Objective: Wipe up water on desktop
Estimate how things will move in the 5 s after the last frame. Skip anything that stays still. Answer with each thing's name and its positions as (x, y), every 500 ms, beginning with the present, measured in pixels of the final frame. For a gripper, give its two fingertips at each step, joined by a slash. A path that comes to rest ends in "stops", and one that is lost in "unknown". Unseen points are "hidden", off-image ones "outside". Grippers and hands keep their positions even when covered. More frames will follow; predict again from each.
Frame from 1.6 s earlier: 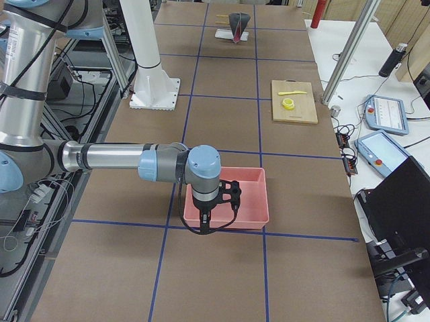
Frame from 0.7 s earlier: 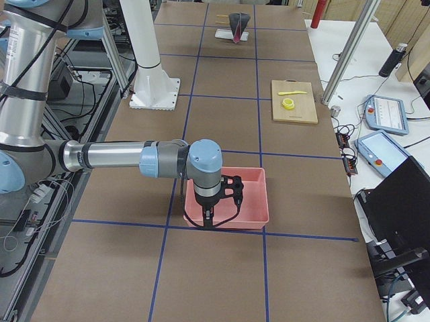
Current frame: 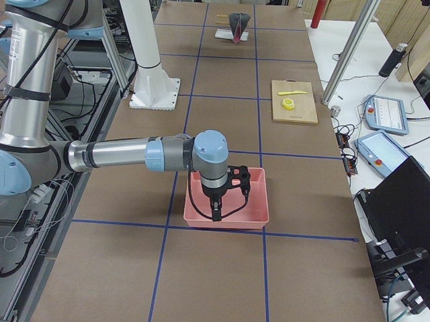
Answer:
grey and pink cloth: (239, 25) (239, 25) (239, 25) (239, 25) (239, 25) (239, 25) (239, 25) (239, 25) (239, 24) (239, 24) (246, 20)
robot's left gripper: outside outside outside (242, 7)/(242, 9) (239, 14)/(240, 15) (244, 16)/(245, 17) (244, 16)/(245, 17) (243, 16)/(244, 17) (242, 17)/(242, 17) (244, 15)/(244, 15) (250, 9)/(250, 9)
robot's right gripper: (216, 194)/(217, 218) (216, 194)/(218, 217) (217, 193)/(219, 217) (217, 193)/(219, 217) (217, 193)/(219, 217) (217, 193)/(219, 216) (217, 193)/(219, 216) (217, 193)/(219, 216) (217, 193)/(219, 216) (217, 193)/(219, 216) (222, 187)/(226, 210)

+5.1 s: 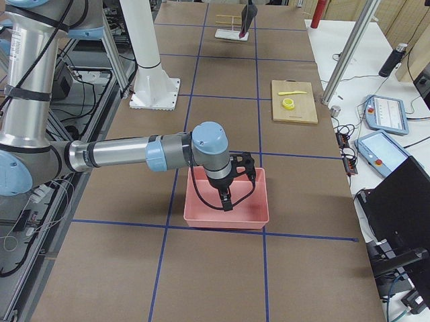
grey and pink cloth: (248, 19) (252, 16) (256, 13) (255, 23) (255, 34) (250, 46) (245, 51) (240, 53) (240, 52) (241, 52) (243, 54)
robot's left gripper: (251, 7)/(251, 7) outside outside (260, 7)/(260, 7) (260, 19)/(260, 18) (255, 31)/(256, 31) (251, 35)/(251, 35) (246, 37)/(246, 37) (246, 36)/(246, 36) (247, 36)/(247, 36) (250, 40)/(250, 40)
robot's right gripper: (224, 184)/(229, 207) (228, 172)/(236, 194) (239, 148)/(249, 167) (247, 110)/(258, 126) (247, 81)/(259, 93) (242, 68)/(254, 79) (236, 63)/(248, 72) (235, 67)/(247, 73) (231, 70)/(243, 75) (227, 68)/(238, 73) (223, 62)/(235, 67)

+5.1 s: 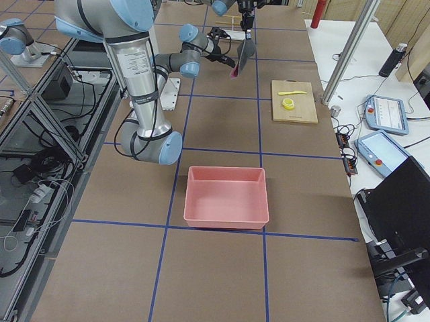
grey and pink cloth: (244, 55) (242, 52) (241, 51) (239, 50) (237, 50) (237, 50) (238, 59) (239, 75) (241, 92) (242, 97) (242, 105)
robot's left gripper: (250, 40)/(250, 40) (248, 37)/(248, 37) (246, 36)/(246, 36) (243, 35)/(243, 35) (241, 35)/(241, 35) (241, 35)/(241, 35) (245, 35)/(246, 33) (254, 21)/(258, 17) (263, 7)/(264, 5) outside outside
robot's right gripper: (222, 62)/(234, 67) (222, 65)/(234, 70) (224, 67)/(235, 72) (225, 68)/(235, 72) (230, 70)/(234, 71) (232, 69)/(232, 69) (232, 68)/(232, 69) (234, 69)/(234, 70) (242, 78)/(242, 79) (247, 85)/(247, 85) (245, 93)/(246, 94)

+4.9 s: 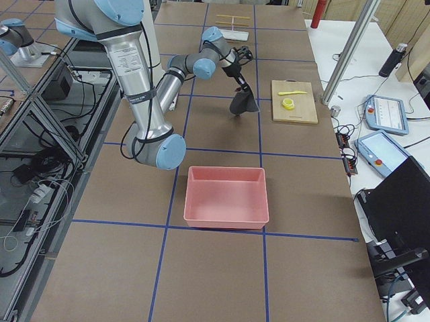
grey and pink cloth: (243, 101) (239, 115) (235, 125) (231, 126) (228, 119) (226, 106) (225, 102) (227, 120) (229, 131) (231, 126) (233, 122)
robot's right gripper: (247, 90)/(247, 91) (240, 104)/(241, 105) (230, 128)/(230, 128) (220, 127)/(220, 127) (222, 101)/(222, 101) (222, 79)/(222, 80) (219, 93)/(219, 93) (225, 118)/(225, 118) (225, 143)/(225, 143) (227, 144)/(227, 144) (230, 110)/(230, 110)

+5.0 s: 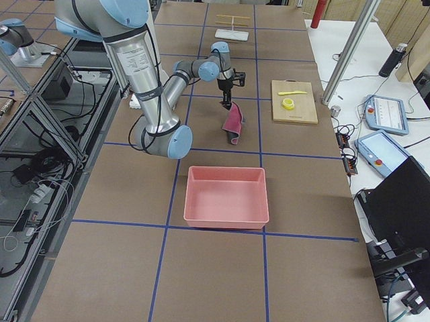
grey and pink cloth: (233, 122) (230, 102) (229, 108) (228, 118) (231, 124) (234, 129) (237, 133) (239, 135) (232, 166) (233, 185) (238, 197)
robot's right gripper: (230, 110)/(230, 110) (224, 89)/(224, 89) (223, 97)/(223, 98) (224, 117)/(224, 118) (224, 138)/(224, 138) (229, 130)/(230, 130) (232, 114)/(232, 114) (236, 123)/(236, 123) (230, 155)/(231, 155) (232, 184)/(232, 184) (239, 192)/(239, 192)

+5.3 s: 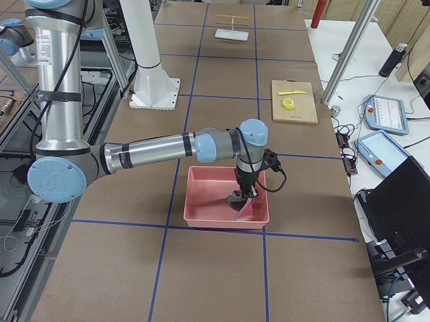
robot's right gripper: (243, 194)/(244, 197) (242, 186)/(251, 200) (226, 207)/(233, 229) (216, 219)/(219, 242) (218, 208)/(222, 231) (220, 200)/(225, 223) (222, 197)/(227, 220) (223, 193)/(229, 216) stops

